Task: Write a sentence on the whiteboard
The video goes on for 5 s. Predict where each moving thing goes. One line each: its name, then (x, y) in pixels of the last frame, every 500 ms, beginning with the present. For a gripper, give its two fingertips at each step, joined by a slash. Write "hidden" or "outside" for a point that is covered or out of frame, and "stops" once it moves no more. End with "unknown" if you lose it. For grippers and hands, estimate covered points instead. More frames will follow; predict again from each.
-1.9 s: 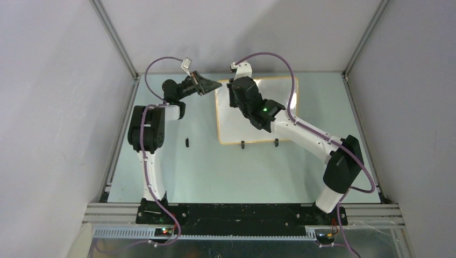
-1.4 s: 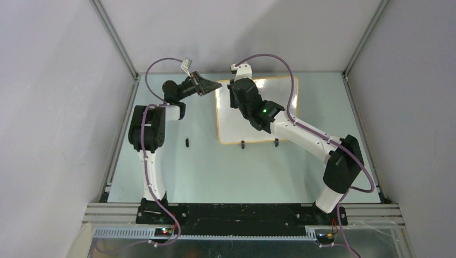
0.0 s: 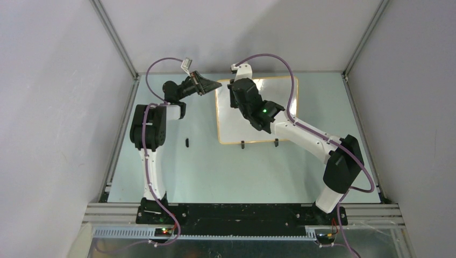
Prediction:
robot's right gripper: (233, 93)/(234, 92) (231, 94)/(232, 94) (227, 91)/(228, 91) (227, 92)/(228, 92) (227, 91)/(228, 91) (228, 92)/(229, 92) (227, 93)/(229, 93) (227, 100)/(228, 99) (229, 102)/(230, 101) (233, 100)/(234, 100) (235, 98)/(237, 98)

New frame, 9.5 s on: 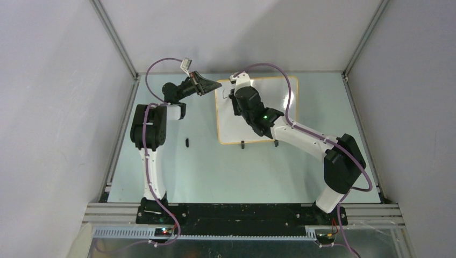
black marker: (232, 97) (233, 97) (233, 96) (234, 96) (235, 97) (238, 96) (242, 90) (247, 87) (246, 94) stops
robot's right gripper: (236, 100)/(237, 100) (239, 100)/(240, 100) (239, 98)/(240, 98) (237, 95)/(238, 95) (236, 96)/(238, 95) (240, 95)/(241, 95) (243, 90)/(244, 90) (248, 82)/(250, 82) (246, 93)/(248, 93) stops

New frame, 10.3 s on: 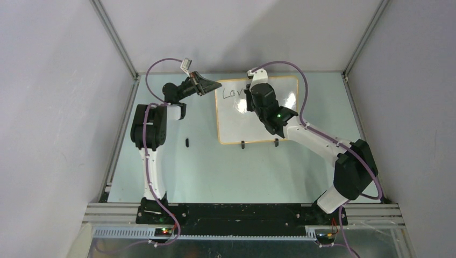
black marker: (247, 92) (246, 93) (246, 93) (247, 92) (247, 92) (247, 92) (247, 93) (247, 93) (251, 92) (256, 91) (261, 90)
robot's right gripper: (249, 96)/(250, 96) (248, 97)/(250, 97) (250, 97)/(251, 97) (250, 97)/(252, 96) (249, 95)/(251, 95) (248, 96)/(250, 96) (249, 99)/(250, 98) (251, 98)/(252, 98) (253, 95)/(255, 95) (255, 93)/(256, 93) (260, 92)/(262, 92)

